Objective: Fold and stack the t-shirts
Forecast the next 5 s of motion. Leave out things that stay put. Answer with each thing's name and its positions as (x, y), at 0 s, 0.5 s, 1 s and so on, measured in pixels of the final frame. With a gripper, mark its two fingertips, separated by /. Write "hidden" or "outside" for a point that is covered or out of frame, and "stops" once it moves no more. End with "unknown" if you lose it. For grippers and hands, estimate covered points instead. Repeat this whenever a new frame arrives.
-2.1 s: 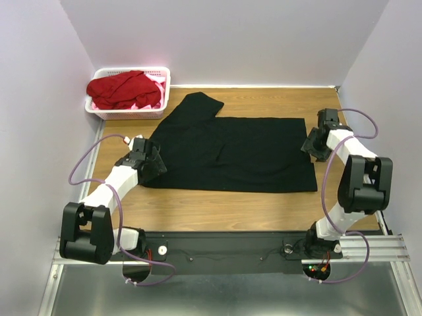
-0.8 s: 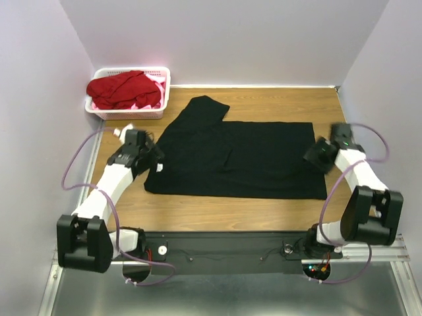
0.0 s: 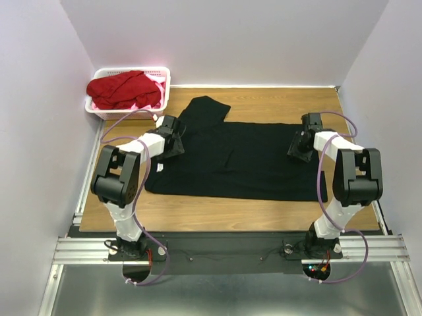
black t-shirt: (234, 157) (236, 167) stops
left gripper: (167, 157)/(184, 152) (159, 178)/(177, 171) (166, 132)/(179, 129) (173, 132)/(184, 131) (175, 134)/(183, 133) (178, 133)/(182, 133) stops
right gripper: (288, 154)/(307, 162) (291, 164)/(311, 173) (289, 132)/(310, 139) (288, 133)/(310, 140) (290, 133)/(311, 140) (298, 129)/(317, 135) (303, 128)/(318, 133) (308, 129)/(319, 132) (309, 129)/(319, 132) (309, 129)/(319, 132) (312, 124)/(322, 128)

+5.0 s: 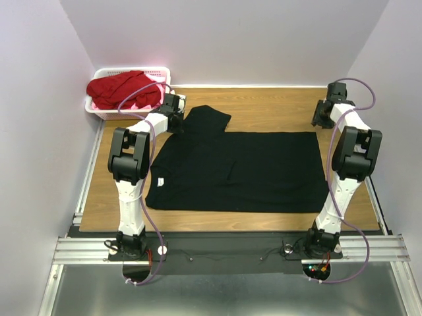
black t-shirt: (236, 167) (236, 167) (236, 167) (236, 167) (235, 167) (235, 166) (233, 164) (233, 169) (233, 173) (231, 178) (231, 178)
left gripper: (179, 133)/(182, 133) (179, 133)/(182, 133) (179, 133)/(182, 133) (178, 133)/(182, 133) (177, 132)/(181, 132) (175, 129)/(178, 129) (172, 131)/(175, 131) (166, 136)/(169, 135) (162, 148)/(165, 147) (161, 159)/(164, 158) (162, 163)/(166, 163)
right gripper: (312, 124)/(322, 128) (313, 128)/(322, 131) (311, 131)/(317, 134) (311, 131)/(315, 133) (311, 131)/(315, 133) (312, 128)/(315, 130) (315, 128)/(318, 130) (316, 137)/(319, 139) (317, 138)/(321, 140) (316, 147)/(319, 150) (313, 151)/(316, 154)

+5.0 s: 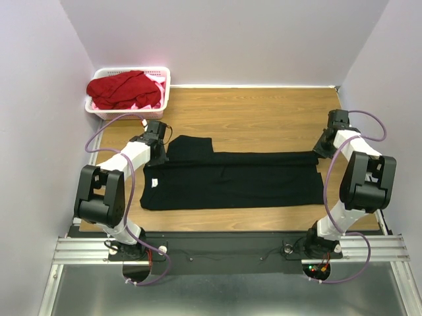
left gripper: (162, 163)/(166, 163) (163, 167)/(167, 165) (158, 153)/(173, 149) (165, 142)/(180, 139) (170, 140)/(181, 139) (173, 141)/(179, 140) (172, 149)/(176, 149) (171, 160)/(175, 159) (169, 173)/(174, 172) (168, 185)/(179, 184) (166, 198)/(184, 196)
right gripper: (313, 151)/(316, 154) (311, 154)/(316, 158) (300, 141)/(317, 149) (248, 137)/(263, 139) (217, 137)/(228, 138) (206, 138)/(213, 139) (210, 145)/(214, 146) (215, 154)/(219, 155) (220, 165)/(224, 166) (219, 169)/(225, 175) (218, 172)/(227, 183)

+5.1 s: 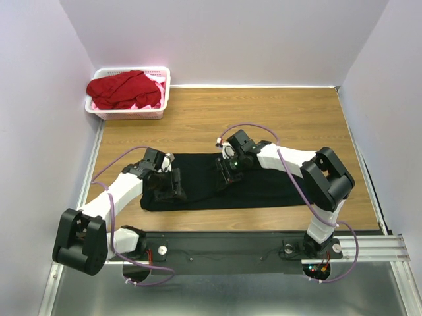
left gripper: (166, 200)/(185, 198) (169, 182)/(187, 179) (172, 164)/(189, 159) (223, 165)/(239, 150) (245, 167)/(262, 149) (248, 178)/(268, 162) (250, 187)/(271, 172) (250, 188)/(270, 172) (186, 157)/(201, 154) (158, 170)/(173, 164) (152, 168)/(165, 159)
right gripper: (218, 173)/(228, 185) (247, 161)/(259, 169) (275, 149)/(291, 152) (291, 150)/(311, 159) (300, 149)/(320, 161) (300, 149)/(320, 161) (300, 151)/(319, 163) (299, 155)/(317, 167) (301, 158)/(318, 171) (304, 158)/(320, 173) (309, 159)/(323, 175)

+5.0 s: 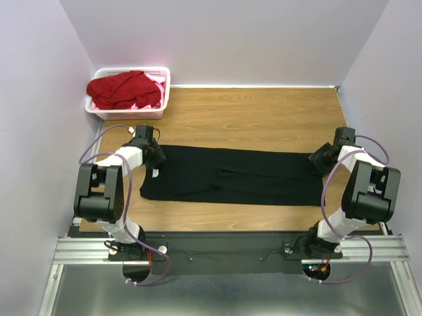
black t-shirt: (232, 176) (234, 174) (235, 173) (237, 171) stops
left gripper: (152, 168)/(165, 159) (163, 161)/(179, 153) (173, 157)/(191, 152) (182, 148)/(199, 144) (192, 128)/(207, 124) (201, 109)/(214, 105) (192, 124)/(206, 121) (198, 135)/(211, 133) (198, 134)/(209, 133) (195, 137)/(202, 135) (196, 133)/(201, 132)
right gripper: (309, 159)/(323, 175) (292, 159)/(309, 170) (275, 165)/(295, 171) (268, 169)/(290, 173) (258, 164)/(279, 167) (248, 160)/(268, 161) (244, 156)/(260, 155) (245, 165)/(262, 164) (247, 172)/(265, 170) stops

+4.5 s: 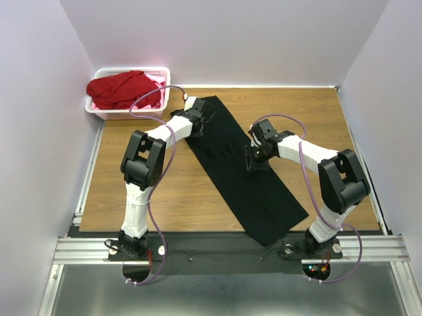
black t-shirt: (239, 169) (238, 169) (238, 168) (238, 168) (238, 168) (237, 169) (222, 161) stops
left gripper: (195, 137)/(202, 136) (196, 133)/(201, 132) (196, 129)/(202, 126) (177, 135)/(188, 131) (188, 140)/(201, 136) (207, 129)/(220, 127) (205, 118)/(218, 116) (194, 121)/(206, 118) (183, 125)/(193, 121) (179, 127)/(189, 122) (180, 126)/(190, 122)
right gripper: (248, 171)/(266, 170) (248, 171)/(266, 170) (246, 169)/(264, 168) (241, 163)/(259, 160) (248, 173)/(269, 169) (251, 186)/(272, 183) (230, 181)/(251, 177) (238, 178)/(258, 176) (249, 176)/(268, 175) (254, 181)/(269, 178) (259, 198)/(275, 194)

